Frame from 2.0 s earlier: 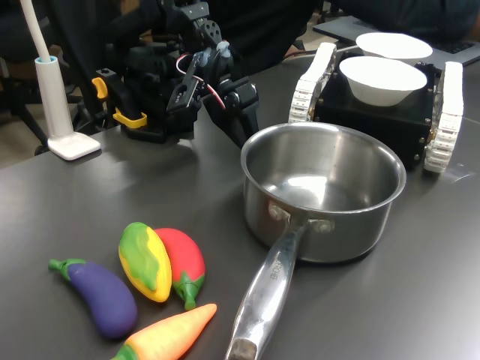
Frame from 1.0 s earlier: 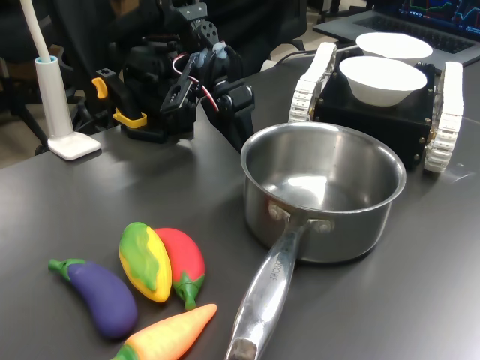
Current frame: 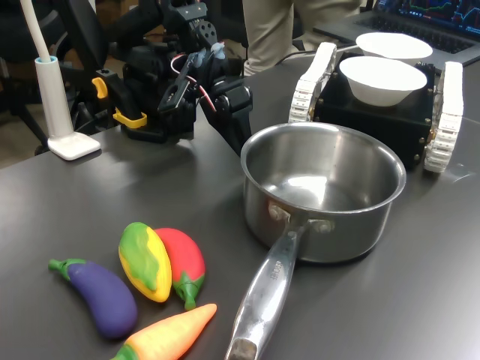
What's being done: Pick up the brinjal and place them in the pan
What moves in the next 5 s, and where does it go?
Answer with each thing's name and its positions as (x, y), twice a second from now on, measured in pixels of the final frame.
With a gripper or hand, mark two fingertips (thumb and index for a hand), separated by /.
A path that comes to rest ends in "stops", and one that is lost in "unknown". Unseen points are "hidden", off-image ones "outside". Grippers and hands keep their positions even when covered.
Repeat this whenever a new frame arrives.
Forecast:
black robot gripper: (244, 158)/(248, 156) (241, 142)/(245, 140) (231, 121)/(235, 119) (215, 97)/(220, 96) (189, 82)/(195, 81) (152, 83)/(158, 82) (120, 87)/(126, 87) (107, 105)/(113, 107) (93, 127)/(118, 127) (79, 150)/(126, 150) (65, 173)/(134, 174)

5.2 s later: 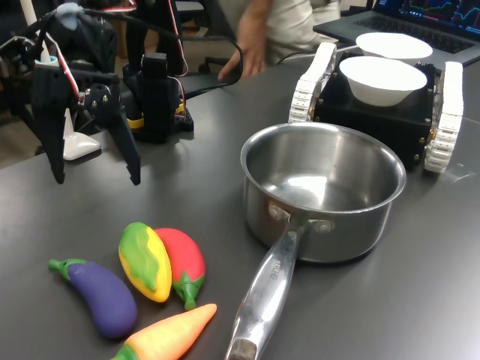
purple toy brinjal: (101, 295) (101, 295) (100, 296) (100, 299) (100, 303) (103, 304) (103, 304) (102, 306) (89, 316) (72, 324) (71, 323)
red toy chili pepper: (181, 260) (181, 260) (181, 260) (181, 260) (182, 259) (188, 256) stops
black robot gripper: (60, 182)/(137, 184) (50, 220)/(127, 220) (39, 256)/(116, 256) (26, 280)/(103, 281) (30, 286)/(111, 285) (53, 293)/(144, 284) (51, 301)/(141, 289) (52, 309)/(136, 298) (56, 317)/(114, 310) (58, 317)/(91, 311) (68, 310)/(93, 313)
human hand on the left: (220, 78)/(241, 81) (204, 50)/(216, 51) (192, 28)/(197, 27) (202, 36)/(210, 34) (236, 50)/(249, 48) (247, 70)/(264, 57) (232, 48)/(246, 32) (209, 48)/(218, 29) (204, 74)/(213, 65) (211, 88)/(221, 84) (225, 85)/(237, 81)
human hand on the right: outside outside outside outside outside (318, 18)/(323, 39) (322, 22)/(320, 37) (321, 19)/(314, 32) (318, 15)/(310, 29) (293, 47)/(300, 48) (302, 36)/(309, 47)

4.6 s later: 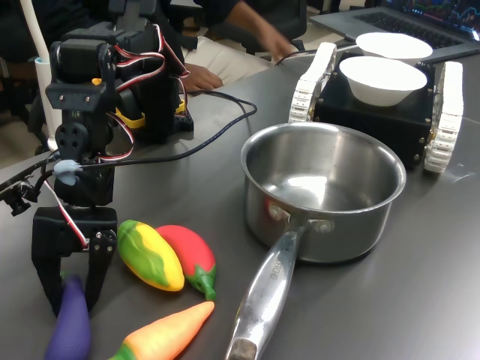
purple toy brinjal: (70, 325) (71, 323) (85, 316) (130, 292) (118, 240) (148, 184) (188, 133) (234, 86) (280, 38) (312, 60) (329, 101)
yellow and green toy corn: (150, 256) (150, 256) (156, 255) (197, 243) (139, 279) (143, 276) stops
red toy chili pepper: (189, 254) (189, 254) (194, 254) (224, 250) stops
grey laptop: (414, 22) (414, 22) (414, 22) (417, 21) (369, 11) (269, 33) (228, 43) (228, 46) stops
black robot gripper: (59, 317)/(88, 310) (70, 308)/(95, 314) (91, 297)/(112, 313) (137, 270)/(155, 290) (125, 220)/(147, 240) (154, 166)/(176, 189) (190, 117)/(214, 137) (233, 71)/(259, 85) (275, 26)/(303, 33) (303, 51)/(334, 52) (320, 94)/(348, 95)
human hand on the left: (211, 88)/(222, 84) (229, 84)/(240, 80) (240, 82)/(252, 77) (234, 84)/(246, 79) (256, 73)/(269, 68) outside outside outside (175, 51)/(178, 41) stops
human hand on the right: (285, 58)/(297, 55) (307, 30)/(313, 46) (323, 13)/(326, 36) (325, 16)/(329, 29) (289, 4)/(293, 15) outside outside outside (197, 43)/(204, 47) stops

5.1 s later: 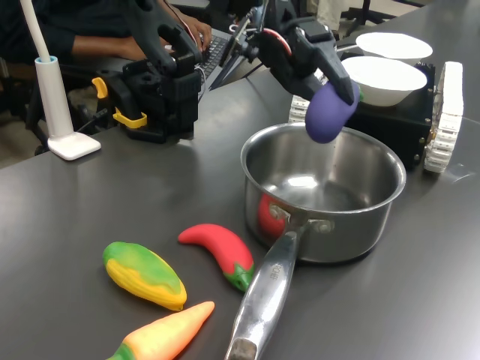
purple toy brinjal: (331, 110) (334, 121) (328, 144) (334, 174) (336, 204) (335, 211) stops
black robot gripper: (323, 103)/(351, 103) (327, 115)/(354, 114) (321, 138)/(350, 136) (329, 150)/(363, 116) (339, 139)/(373, 82) (342, 103)/(364, 60) (344, 61)/(351, 41) (329, 20)/(330, 17) (298, 32)/(300, 29) (275, 48)/(279, 45) (264, 82)/(268, 78)
human hand on the left: (173, 51)/(180, 43) (174, 51)/(180, 43) (175, 51)/(181, 43) (174, 51)/(181, 43) (174, 51)/(182, 43) (175, 50)/(184, 42) (176, 49)/(187, 41) (177, 48)/(189, 41) stops
human hand on the right: (199, 45)/(205, 49) (199, 45)/(205, 49) (199, 46)/(205, 49) (200, 46)/(205, 49) (204, 51)/(219, 46) (202, 48)/(216, 46) (197, 43)/(209, 47) (194, 40)/(205, 47) (194, 41)/(204, 48) (194, 42)/(204, 50) outside

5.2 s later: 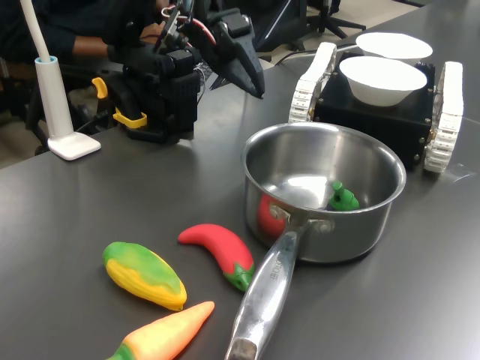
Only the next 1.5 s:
black robot gripper: (259, 98)/(263, 95) (249, 117)/(253, 115) (239, 148)/(243, 146) (241, 158)/(246, 156)

